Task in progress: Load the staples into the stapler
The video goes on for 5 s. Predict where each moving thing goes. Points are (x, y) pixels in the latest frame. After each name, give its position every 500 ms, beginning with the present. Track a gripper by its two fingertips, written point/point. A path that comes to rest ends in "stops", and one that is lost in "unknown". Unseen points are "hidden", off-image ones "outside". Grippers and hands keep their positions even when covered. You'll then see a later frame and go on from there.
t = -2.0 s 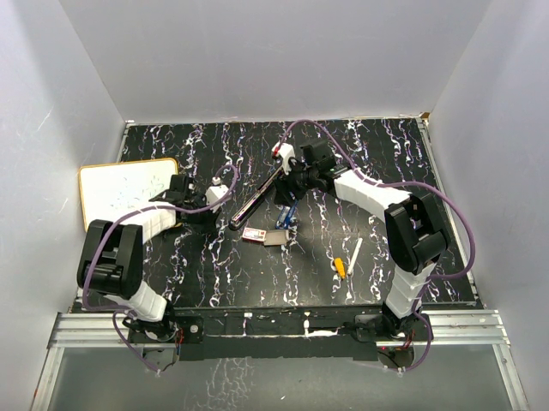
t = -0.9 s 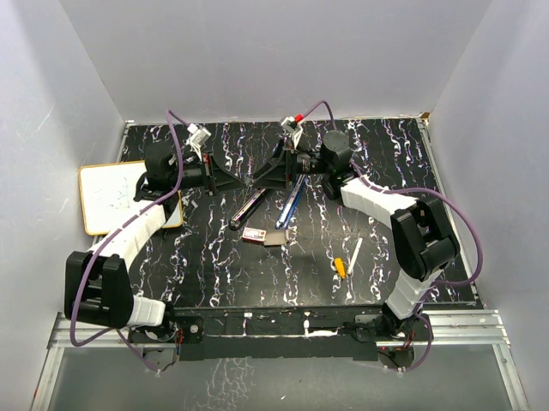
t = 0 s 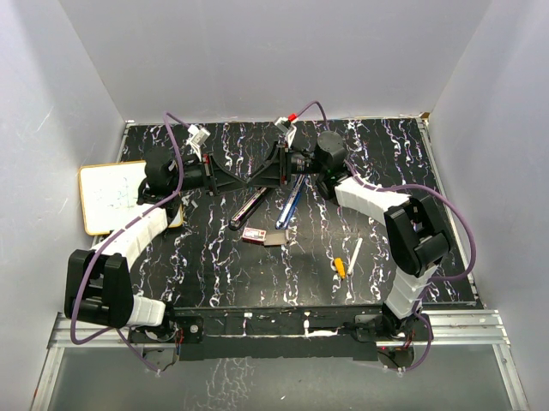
staple box with cardboard tray: (265, 236) (265, 236) (265, 236) (265, 236) (265, 236) (265, 236) (265, 236) (265, 236) (268, 237) (280, 241) (300, 247)
silver staple strip: (247, 182) (247, 182) (248, 183) (248, 183) (248, 183) (248, 184) (251, 185) (266, 181) (296, 170) hidden hidden
robot's left gripper: (248, 184)/(249, 185) (249, 186)/(249, 186) (249, 186)/(249, 186) (249, 186)/(249, 187) (249, 187)/(249, 188) (249, 187)/(249, 187) (249, 187)/(249, 188) (239, 187)/(245, 192) (231, 215)/(244, 217) (250, 222)/(259, 225) (276, 225)/(284, 230)
robot's right gripper: (248, 182)/(247, 178) (247, 181)/(247, 178) (247, 180)/(247, 178) (247, 180)/(247, 178) (247, 181)/(247, 178) (248, 181)/(247, 179) (248, 182)/(248, 181) (268, 173)/(269, 172) (297, 168)/(299, 167) (303, 173)/(305, 172) (305, 173)/(307, 172)

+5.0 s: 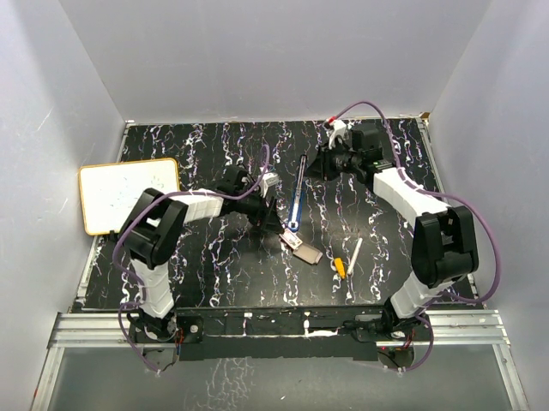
robot's left gripper: (276, 225)/(284, 231) (235, 209)/(244, 224) (209, 185)/(225, 198) (209, 186)/(226, 198) (209, 186)/(226, 198) (209, 186)/(226, 198) (209, 185)/(226, 198) (209, 185)/(226, 199) (209, 185)/(226, 199) (197, 185)/(217, 197) (193, 201)/(213, 209)
robot's right gripper: (303, 173)/(305, 172) (277, 188)/(279, 186) (274, 213)/(277, 211) (274, 213)/(277, 211) (275, 213)/(277, 211) (275, 213)/(277, 211) (275, 213)/(278, 211) (275, 214)/(278, 213) (274, 218)/(280, 214) (268, 211)/(278, 203) (273, 189)/(284, 181)

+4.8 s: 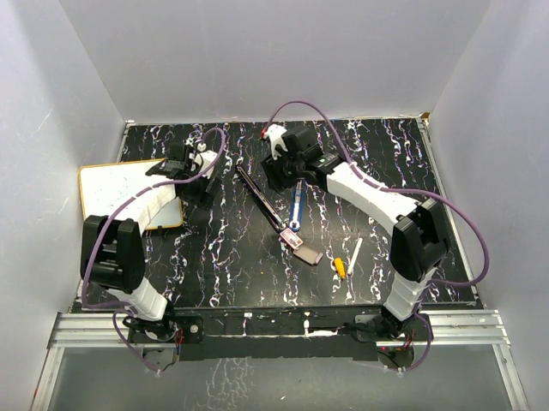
robot's left gripper: (192, 197)/(211, 206) (190, 211)/(211, 217) (191, 209)/(214, 213) (194, 198)/(213, 201) (198, 197)/(208, 199) (194, 200)/(205, 202) (200, 203)/(205, 203) (196, 202)/(206, 203) (197, 202)/(210, 203) (201, 198)/(209, 199) (202, 201)/(208, 201)
robot's right gripper: (269, 186)/(280, 178) (275, 193)/(286, 186) stops

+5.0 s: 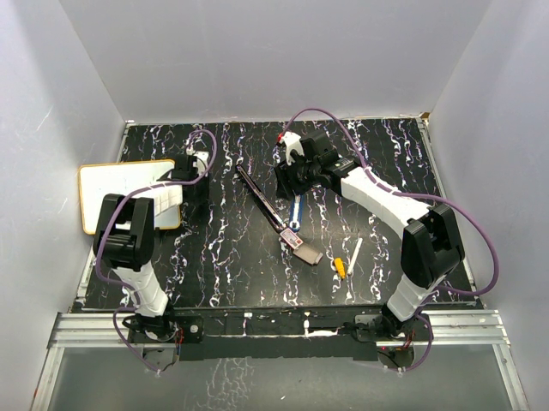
silver staple strip: hidden hidden hidden hidden hidden (230, 181) (248, 160) (250, 161) (252, 163) stops
robot's left gripper: (202, 201)/(208, 201) (203, 202)/(207, 203) (202, 203)/(208, 204) (203, 203)/(207, 204) (205, 204)/(208, 204) (231, 176)/(232, 176) (246, 163)/(247, 163) (252, 165)/(252, 165) (254, 167)/(254, 167) stops
robot's right gripper: (277, 195)/(288, 187) (277, 195)/(287, 188) (277, 195)/(287, 188) (277, 195)/(287, 188) (275, 196)/(285, 188) (269, 172)/(276, 166) (266, 167)/(266, 161) (258, 164)/(257, 159) (254, 163)/(253, 160) stops

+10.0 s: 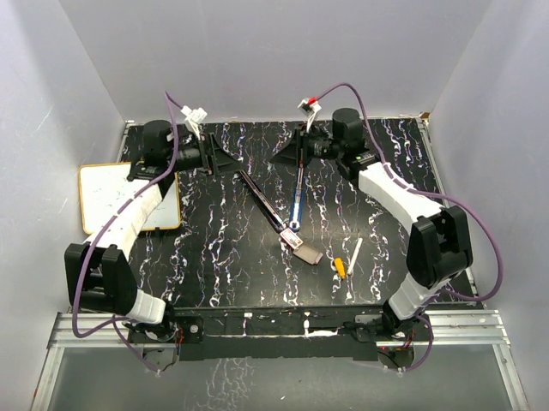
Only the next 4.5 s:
silver staple strip: (269, 166) hidden hidden hidden hidden hidden hidden hidden (269, 208) (269, 208)
robot's left gripper: (236, 164)/(245, 165) (201, 149)/(223, 152) (191, 152)/(218, 154) stops
robot's right gripper: (269, 160)/(271, 159) (266, 202)/(269, 200) stops

